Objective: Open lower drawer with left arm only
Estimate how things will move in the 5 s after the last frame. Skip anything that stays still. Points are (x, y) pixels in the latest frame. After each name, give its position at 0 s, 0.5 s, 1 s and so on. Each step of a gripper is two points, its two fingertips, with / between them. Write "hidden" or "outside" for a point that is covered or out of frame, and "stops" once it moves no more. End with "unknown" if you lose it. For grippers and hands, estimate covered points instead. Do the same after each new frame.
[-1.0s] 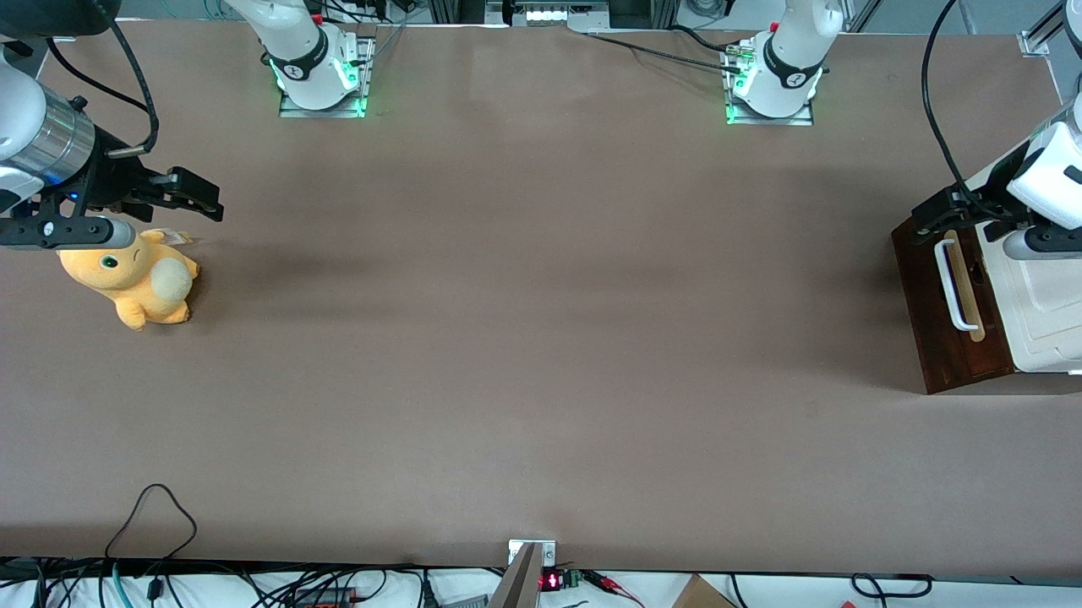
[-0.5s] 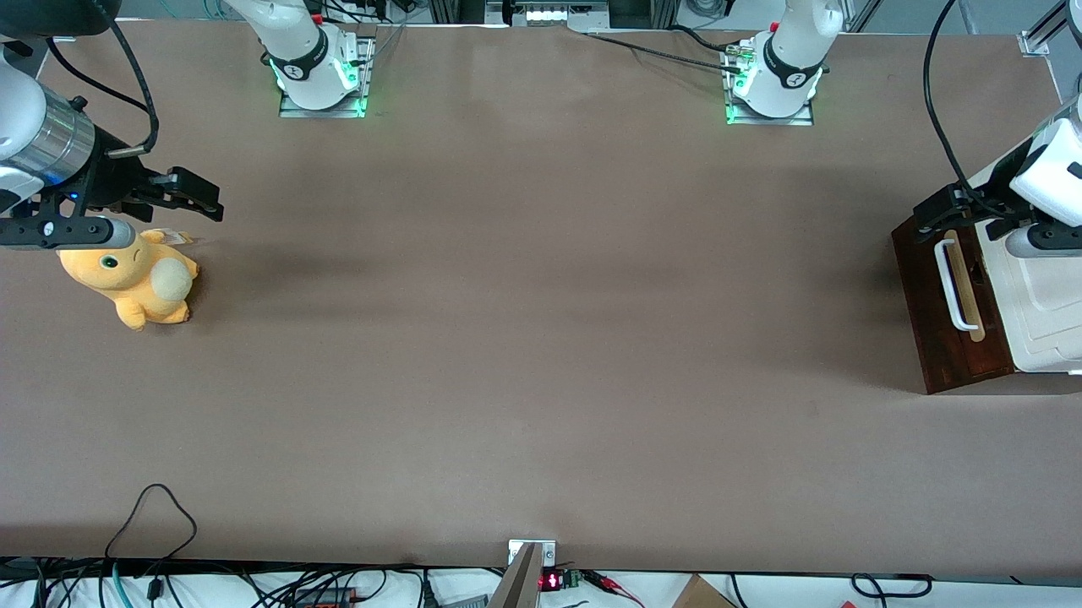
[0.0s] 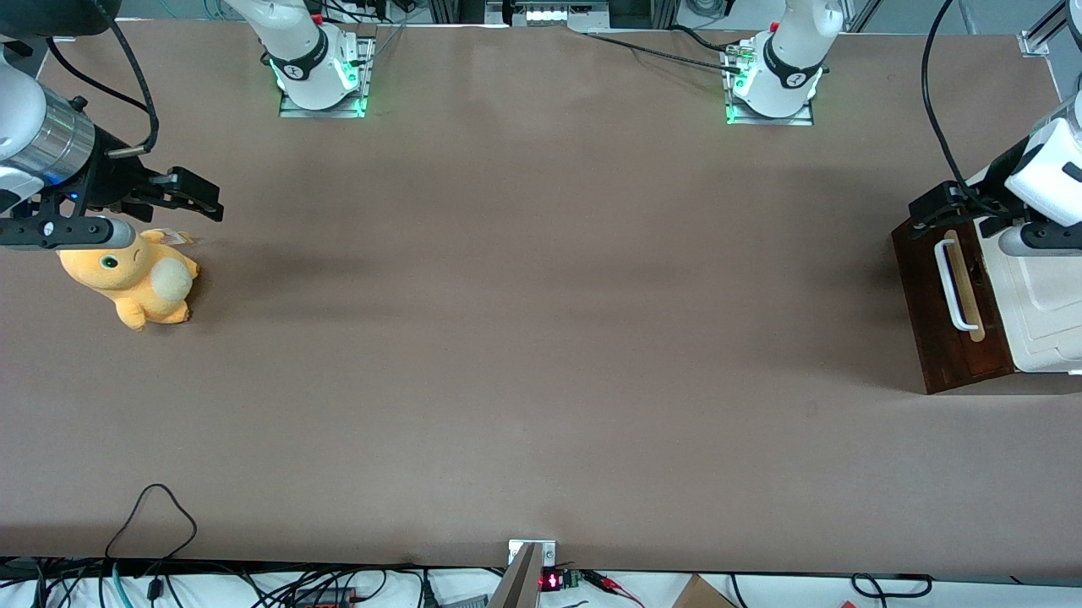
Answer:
gripper: (911, 233)/(979, 233) (902, 233)/(968, 234) (894, 241)/(967, 236) (880, 253)/(942, 237) (891, 268)/(943, 257) (936, 289)/(985, 281) (926, 290)/(970, 282) (931, 281)/(967, 273) (937, 281)/(966, 274) (942, 280)/(965, 274) (947, 278)/(969, 273)

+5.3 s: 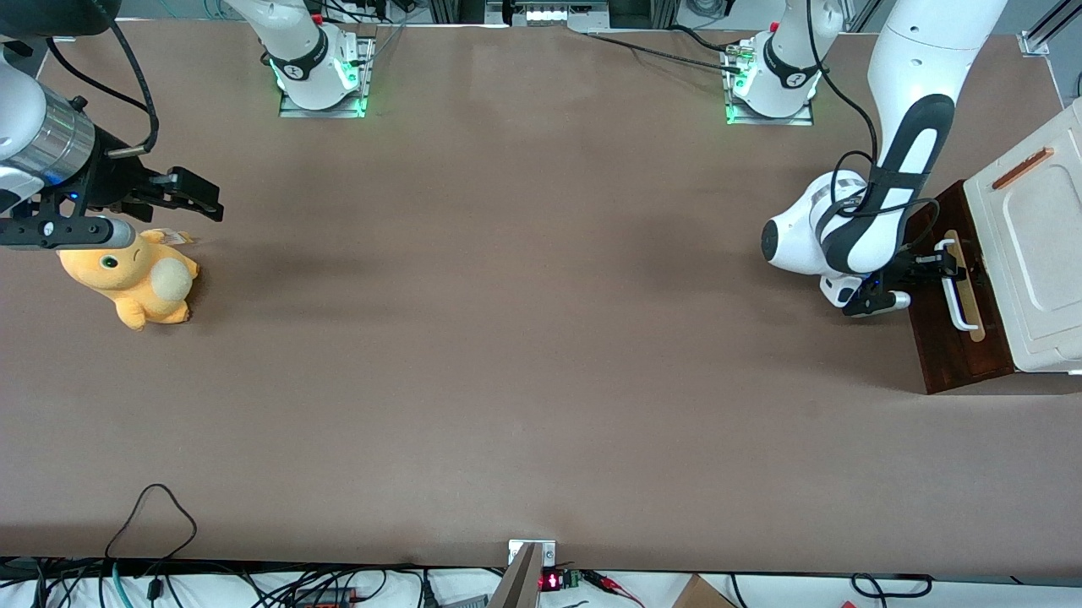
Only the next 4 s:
dark wooden drawer with white handle: (1011, 282) (1011, 282) (1010, 282) (986, 284) (948, 287) stops
gripper: (951, 278)/(966, 274) (954, 277)/(963, 275) (953, 278)/(962, 275) (930, 281)/(939, 279) (891, 284)/(898, 282) (877, 289)/(899, 283) (828, 279)/(875, 262) (819, 260)/(883, 245) (861, 232)/(929, 226)

